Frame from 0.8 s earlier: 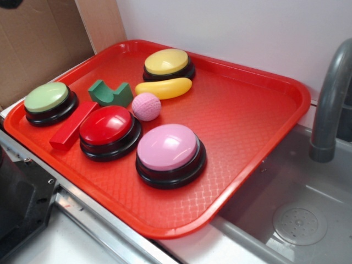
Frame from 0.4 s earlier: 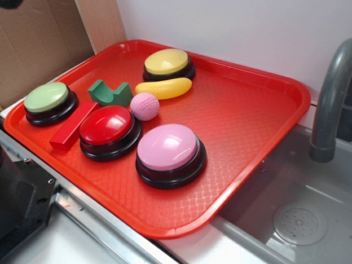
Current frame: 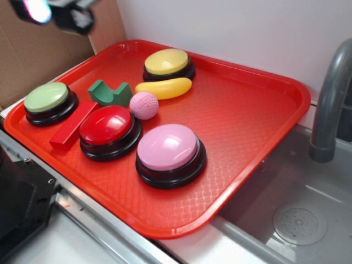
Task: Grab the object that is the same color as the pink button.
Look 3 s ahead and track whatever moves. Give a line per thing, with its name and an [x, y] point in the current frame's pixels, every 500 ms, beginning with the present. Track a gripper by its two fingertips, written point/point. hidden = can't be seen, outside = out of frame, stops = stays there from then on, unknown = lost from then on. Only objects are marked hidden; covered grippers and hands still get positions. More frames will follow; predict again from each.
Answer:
pink dimpled ball: [144, 106] [144, 106] [146, 106] [148, 107] [146, 91] [144, 72] [142, 60]
robot's right gripper: [47, 27]/[81, 33] [100, 67]/[141, 69] [117, 90]/[158, 95] [134, 101]/[166, 105] [142, 106]/[164, 109] [142, 91]/[160, 96] [136, 33]/[154, 34]

